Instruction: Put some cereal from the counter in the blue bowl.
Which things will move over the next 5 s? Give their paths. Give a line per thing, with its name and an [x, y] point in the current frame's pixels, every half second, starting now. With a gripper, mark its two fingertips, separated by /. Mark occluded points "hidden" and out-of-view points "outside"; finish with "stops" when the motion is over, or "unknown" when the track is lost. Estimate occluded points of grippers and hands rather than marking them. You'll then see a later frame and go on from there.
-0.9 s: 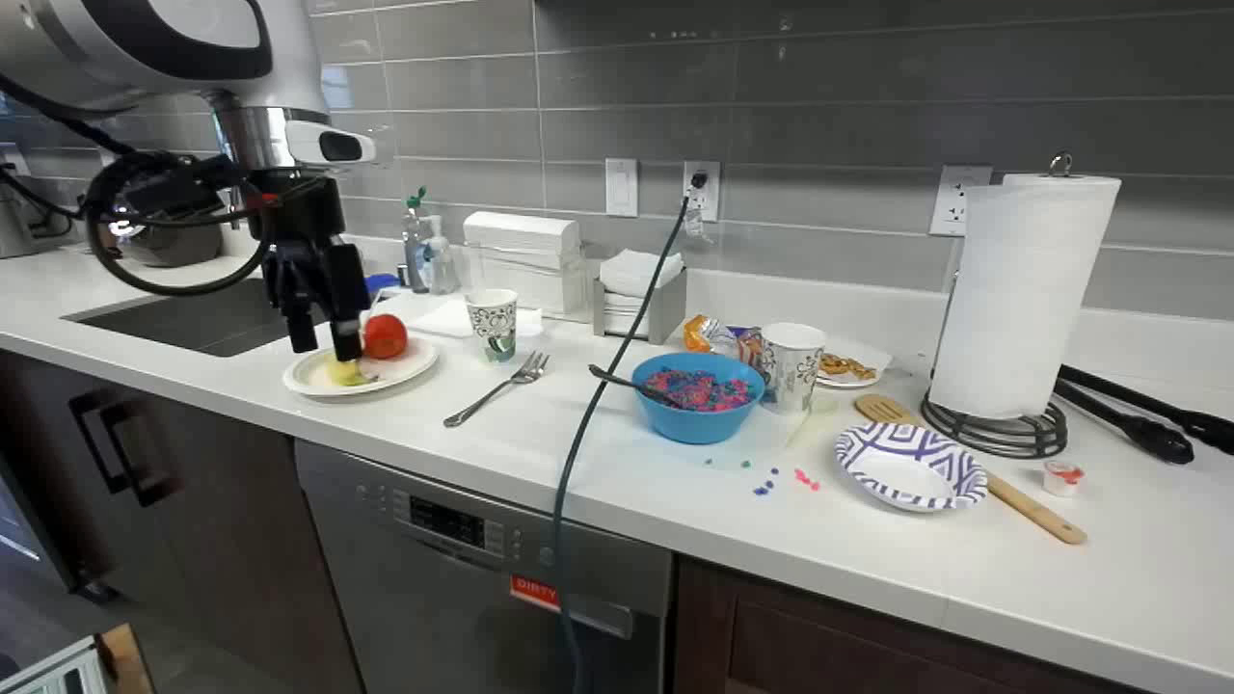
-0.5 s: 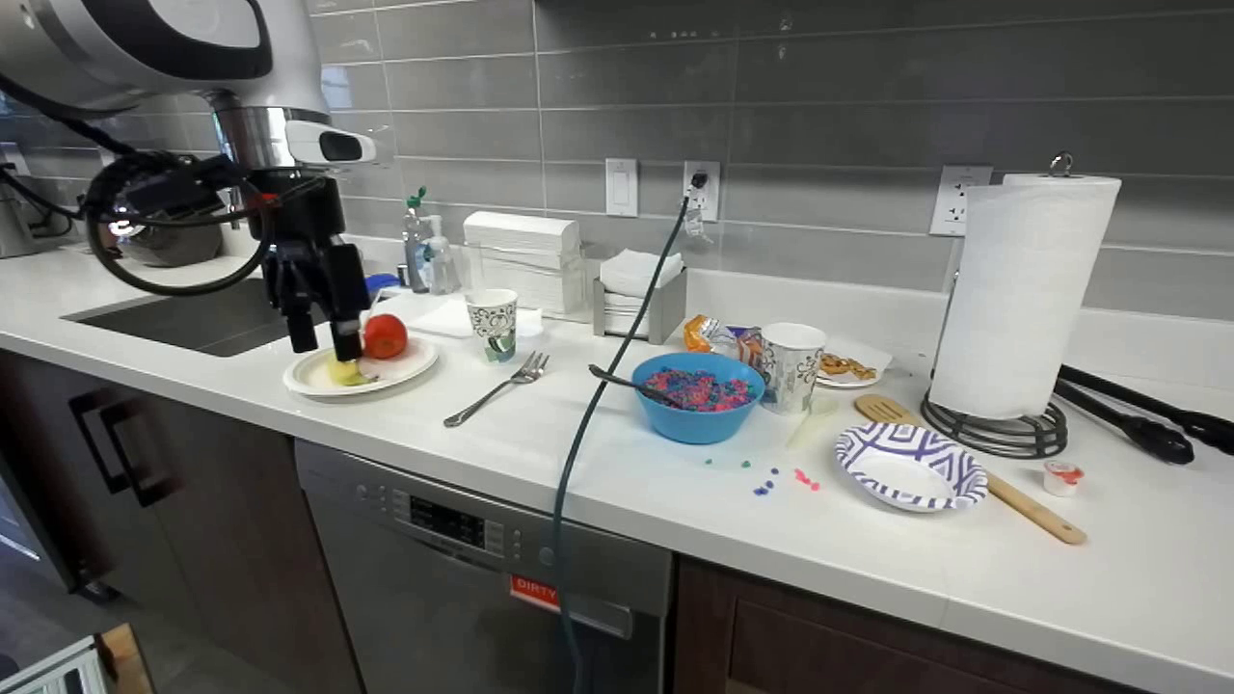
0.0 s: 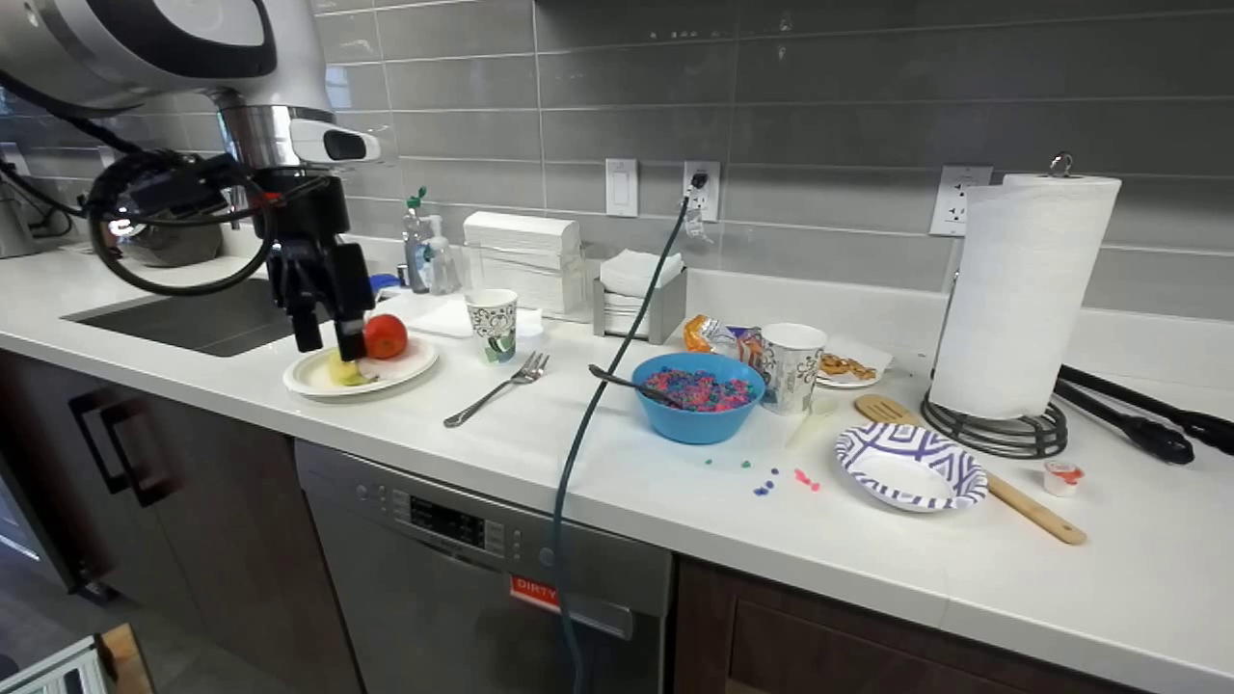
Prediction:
gripper: [357, 359]/[315, 352] [429, 370]/[397, 347] [541, 415]/[514, 376] [645, 441]/[634, 385] [694, 443]/[698, 392] [701, 446]/[709, 394] [740, 480]/[773, 434] [742, 468]/[788, 434] [732, 467]/[776, 435] [732, 476]/[772, 446] [742, 475]/[763, 460]

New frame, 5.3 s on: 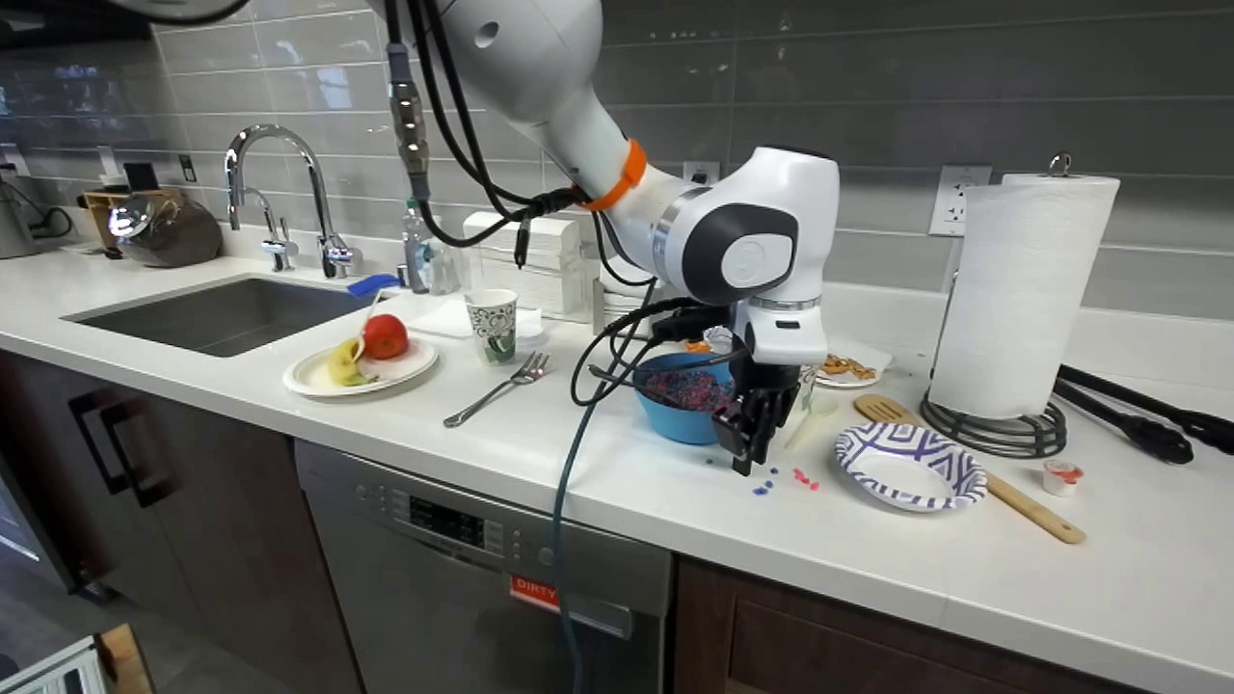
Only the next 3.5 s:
small green cereal piece: [750, 465] [771, 449] [792, 434] [755, 388] [710, 336] hidden hidden hidden
gripper: [743, 473]/[757, 462] [740, 469]/[745, 466] [785, 451]/[790, 447] [770, 349]/[775, 345] [709, 330]/[713, 325] [713, 337]/[734, 309] [679, 324]/[688, 284] unknown

